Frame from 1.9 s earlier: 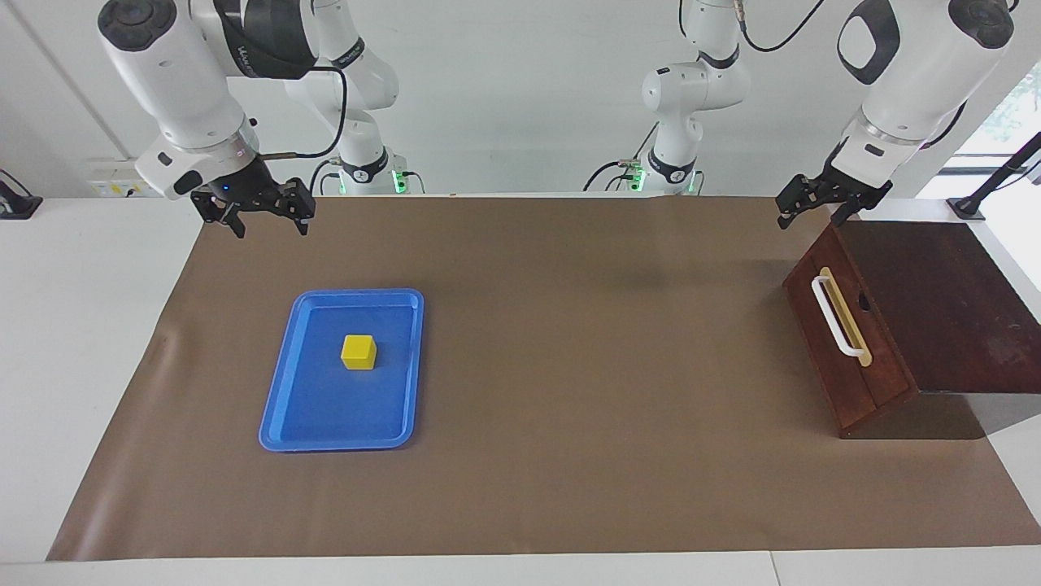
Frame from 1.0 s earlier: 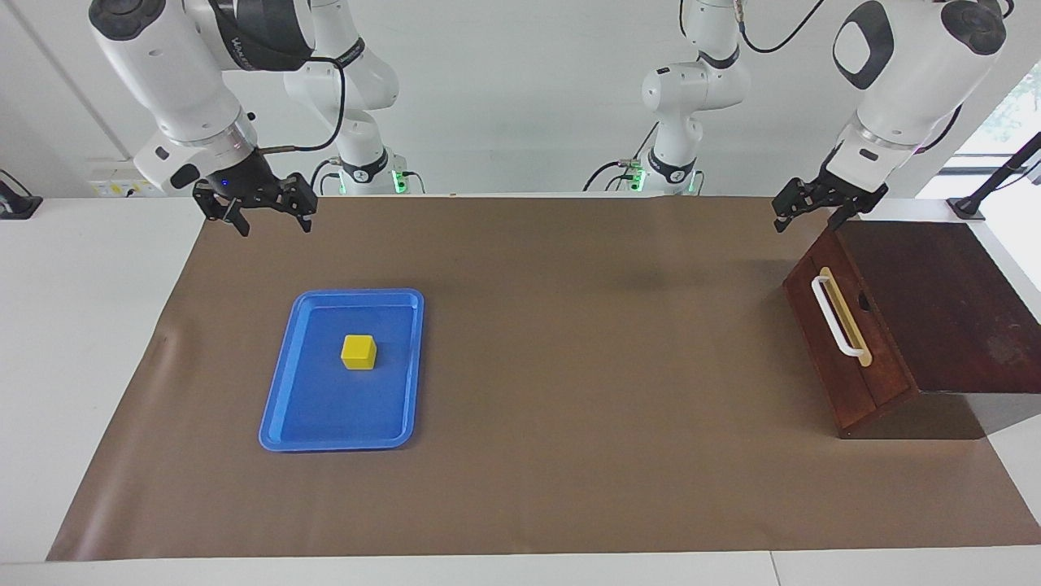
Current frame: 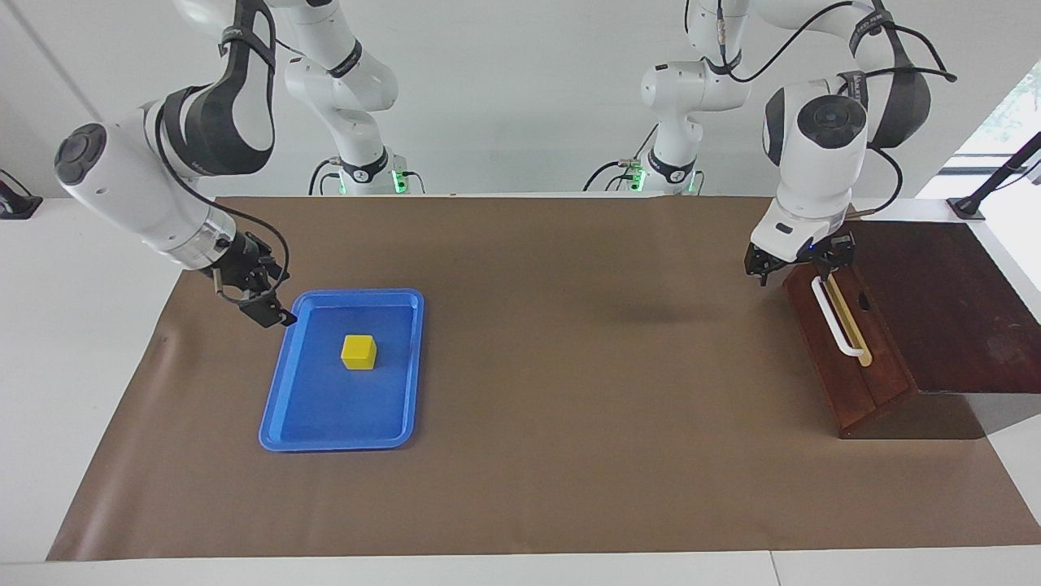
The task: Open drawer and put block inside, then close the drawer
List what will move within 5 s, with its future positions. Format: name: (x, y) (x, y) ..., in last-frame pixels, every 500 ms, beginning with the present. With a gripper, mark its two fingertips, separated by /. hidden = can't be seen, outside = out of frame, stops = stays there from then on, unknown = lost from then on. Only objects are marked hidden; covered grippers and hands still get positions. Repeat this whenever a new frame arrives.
wooden drawer with white handle: (898, 324) (898, 324) (898, 324) (897, 324) (876, 324) (843, 324) (823, 324) stops
robot's left gripper: (767, 280)/(822, 275) (793, 315)/(848, 309) (796, 325)/(849, 318) (787, 337)/(839, 332) (763, 344)/(813, 336) (732, 344)/(780, 335) (704, 341)/(752, 330) (695, 339)/(743, 328) (695, 333)/(743, 320) (702, 321)/(747, 303) (712, 323)/(744, 294)
robot's right gripper: (284, 279)/(292, 319) (305, 308)/(298, 353) (323, 325)/(317, 367) (336, 329)/(329, 369) (358, 335)/(351, 375) (366, 338)/(358, 377) (365, 337)/(357, 376) (363, 337)/(355, 375) (358, 337)/(350, 372) (358, 340)/(352, 369) (359, 342)/(356, 364)

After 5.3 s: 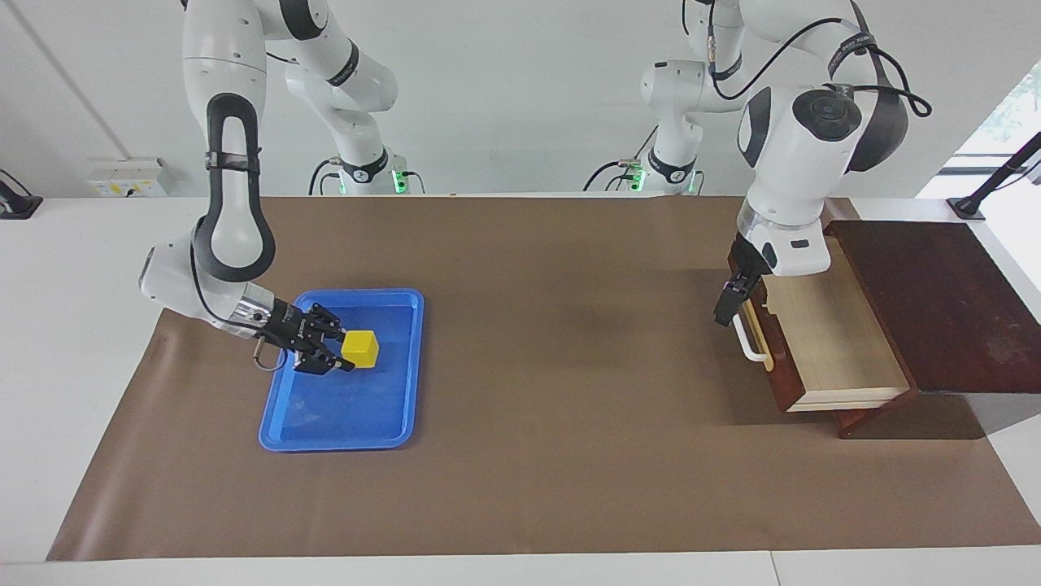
yellow block: (359, 348) (385, 348) (534, 317) (568, 312) (573, 311) (572, 313) (572, 316) (573, 318) (578, 321) (644, 311) (748, 291)
robot's left gripper: (725, 321)/(747, 287) (726, 322)/(731, 281) (699, 316)/(683, 274) (636, 311)/(619, 270) (613, 315)/(597, 274) (588, 330)/(571, 290) (582, 329)/(570, 300) (581, 328)/(571, 304) (590, 333)/(580, 309) (649, 330)/(637, 305) (792, 296)/(779, 268)
robot's right gripper: (356, 345)/(353, 367) (408, 343)/(408, 368) (522, 313)/(529, 338) (553, 309)/(562, 334) (557, 308)/(565, 333) (556, 308)/(565, 333) (556, 311)/(564, 336) (556, 312)/(564, 338) (547, 307)/(558, 347) (475, 312)/(486, 355) (366, 276)/(397, 307)

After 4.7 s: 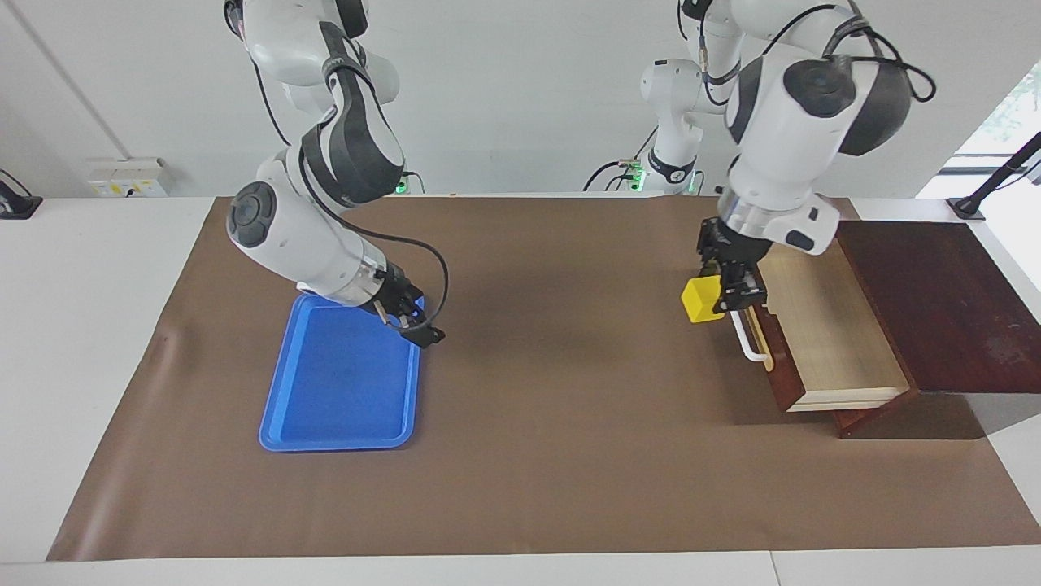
yellow block: (704, 298) (787, 286) (803, 302) (811, 313) (812, 313) (812, 313) (821, 311) (840, 311) hidden hidden hidden
wooden drawer with white handle: (818, 324) (818, 324) (818, 324) (818, 324) (818, 324) (818, 324) (827, 321) (843, 321) (893, 324) stops
robot's left gripper: (718, 310)/(704, 284) (832, 301)/(821, 274) (819, 326)/(812, 300) (824, 322)/(817, 297) (837, 323)/(820, 281) (754, 325)/(742, 283) (769, 336)/(757, 295) (824, 335)/(806, 293) (862, 330)/(842, 290) (867, 328)/(847, 288) (851, 282)/(857, 244)
robot's right gripper: (420, 299)/(440, 337) (317, 262)/(354, 286) (250, 218)/(301, 228) (238, 222)/(296, 224) (234, 228)/(293, 226) stops

